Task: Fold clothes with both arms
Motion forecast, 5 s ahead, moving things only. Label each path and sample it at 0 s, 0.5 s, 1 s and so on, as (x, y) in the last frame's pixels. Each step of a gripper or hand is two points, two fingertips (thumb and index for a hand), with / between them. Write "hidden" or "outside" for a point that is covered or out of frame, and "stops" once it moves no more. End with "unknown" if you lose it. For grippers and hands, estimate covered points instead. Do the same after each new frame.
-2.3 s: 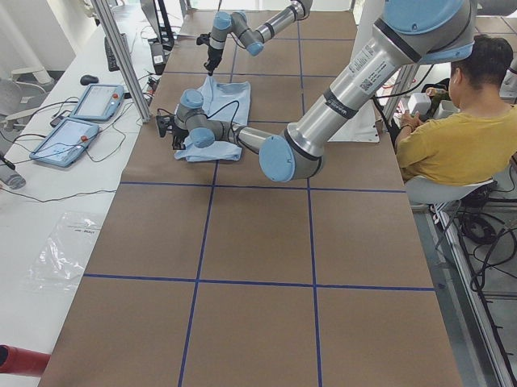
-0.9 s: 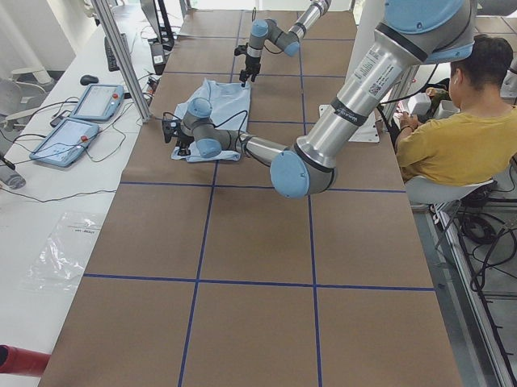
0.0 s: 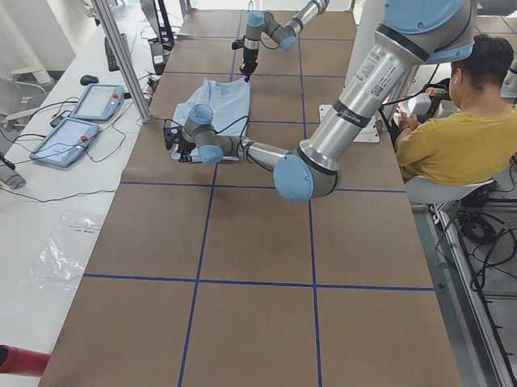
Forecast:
light blue shirt: (213, 120) (242, 111) (268, 102) (273, 102) (276, 103) (275, 103) (274, 104) (271, 107) (259, 122) (249, 127) (241, 131)
hand on the left: (414, 118)/(404, 114) (414, 118)/(404, 114) (413, 118)/(404, 114) (411, 117)/(402, 113) (410, 117)/(400, 112) (410, 117)/(401, 113) (410, 118)/(402, 113) (409, 117)/(401, 114) stops
robot's left gripper: (181, 161)/(179, 153) (182, 157)/(180, 149) (192, 147)/(191, 138) (232, 139)/(228, 127) (262, 144)/(256, 131) (266, 143)/(260, 131) (264, 140)/(259, 132) (243, 140)/(243, 140) (199, 149)/(199, 148) (181, 149)/(181, 146) (187, 143)/(185, 134)
robot's right gripper: (247, 82)/(247, 82) (280, 76)/(280, 76) (327, 77)/(327, 76) (322, 77)/(325, 73) (276, 72)/(284, 67) (265, 72)/(274, 69) (264, 73)/(272, 69) (263, 73)/(272, 69) (263, 73)/(272, 70) (263, 83)/(271, 79) (272, 102)/(278, 97)

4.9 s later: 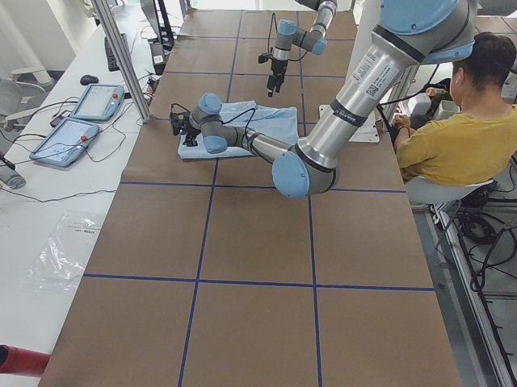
robot's right gripper: (270, 98)/(277, 94) (276, 108)/(281, 101) (285, 112)/(283, 102) (289, 114)/(283, 102) (279, 110)/(273, 97) (275, 97)/(270, 85) (279, 95)/(275, 83) (276, 102)/(275, 90) (275, 107)/(284, 100) (279, 110)/(293, 108) (283, 113)/(296, 111)

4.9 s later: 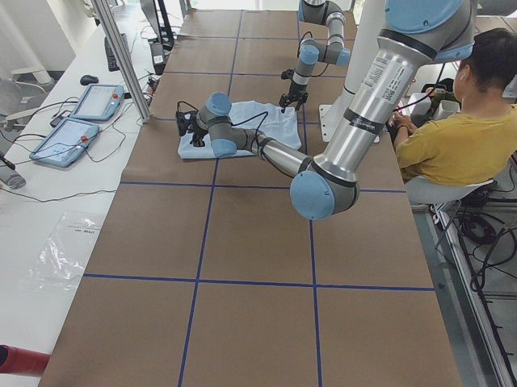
hand on the left: (406, 117)/(397, 114) (407, 117)/(398, 114) (409, 118)/(400, 114) (410, 118)/(401, 114) (410, 118)/(401, 114) (410, 119)/(401, 114) (411, 120)/(402, 117) (413, 122)/(404, 122) (415, 123)/(405, 127) stops
robot's left gripper: (192, 143)/(190, 133) (192, 143)/(190, 133) (191, 142)/(190, 133) (195, 142)/(193, 132) (244, 141)/(239, 132) (291, 145)/(284, 138) (304, 148)/(297, 142) (305, 149)/(298, 143) (304, 150)/(298, 145) (296, 139)/(296, 139) (301, 120)/(301, 120)
robot's right gripper: (283, 113)/(296, 110) (283, 114)/(295, 111) (287, 115)/(291, 114) (285, 113)/(285, 113) (285, 112)/(285, 112) (285, 112)/(285, 112) (285, 111)/(285, 111) (285, 111)/(285, 111) (285, 111)/(285, 111) (286, 110)/(286, 110) (300, 98)/(300, 98)

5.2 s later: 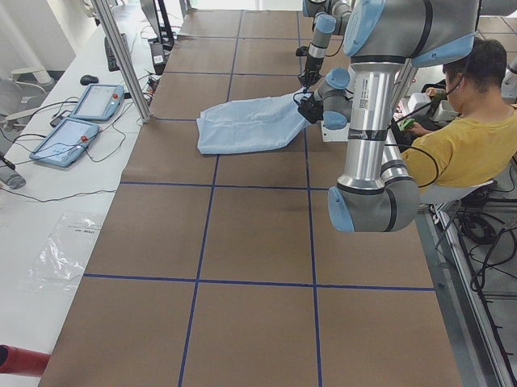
light blue shirt: (252, 124) (251, 124) (249, 125) (245, 124) (239, 124) (234, 125) stops
hand on the left: (415, 123)/(406, 128) (414, 122)/(406, 123) (413, 120)/(406, 118) (410, 120)/(405, 117) (407, 121)/(402, 119) (407, 122)/(402, 119) outside outside outside (408, 123)/(403, 122) (408, 123)/(403, 122)
robot's left gripper: (307, 116)/(307, 116) (309, 104)/(309, 104) (275, 105)/(275, 105) (236, 119)/(236, 119) (207, 132)/(206, 132) (201, 145)/(197, 137) (197, 154)/(192, 135) (192, 187)/(198, 167) (182, 228)/(198, 208) (182, 245)/(201, 223) (185, 246)/(203, 224)
robot's right gripper: (306, 93)/(306, 93) (299, 79)/(299, 79) (262, 87)/(262, 87) (235, 97)/(235, 97) (214, 103)/(214, 103) (203, 106)/(212, 104) (197, 89)/(209, 84) (204, 54)/(211, 48) (217, 17)/(219, 10) (231, 12)/(231, 5) (233, 12)/(233, 5)

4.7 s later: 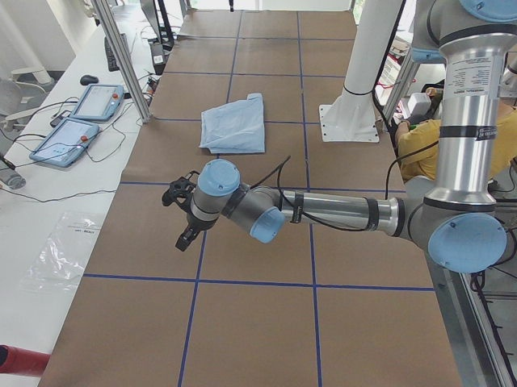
hand on the right: outside outside outside outside outside outside (424, 123)/(419, 122) (431, 103)/(424, 105) (438, 85)/(429, 89) (444, 85)/(440, 83) (449, 84)/(449, 77)
robot's left gripper: (184, 246)/(202, 224) (186, 245)/(204, 223) (198, 237)/(215, 215) (211, 244)/(227, 221) (216, 246)/(232, 223) (215, 243)/(231, 219) (211, 241)/(229, 218) (206, 239)/(224, 217) stops
robot's right gripper: (233, 12)/(233, 5) (234, 12)/(234, 5) (242, 10)/(241, 3) (246, 10)/(245, 3) (249, 14)/(248, 6) stops

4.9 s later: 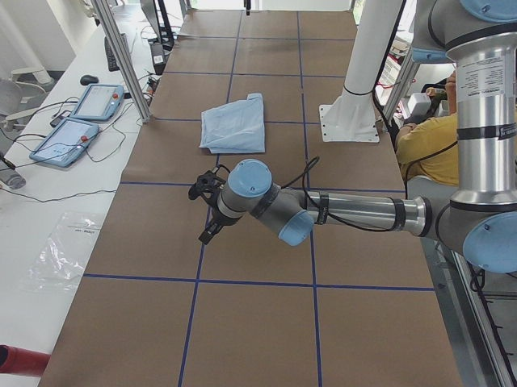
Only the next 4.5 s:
hand on the right: (449, 84)/(449, 77) (449, 83)/(449, 77) (449, 83)/(450, 76) (445, 86)/(446, 78) (430, 99)/(431, 87) (423, 115)/(421, 109) (421, 121)/(418, 118) (421, 117)/(418, 114) (421, 114)/(418, 109) (439, 117)/(443, 112)

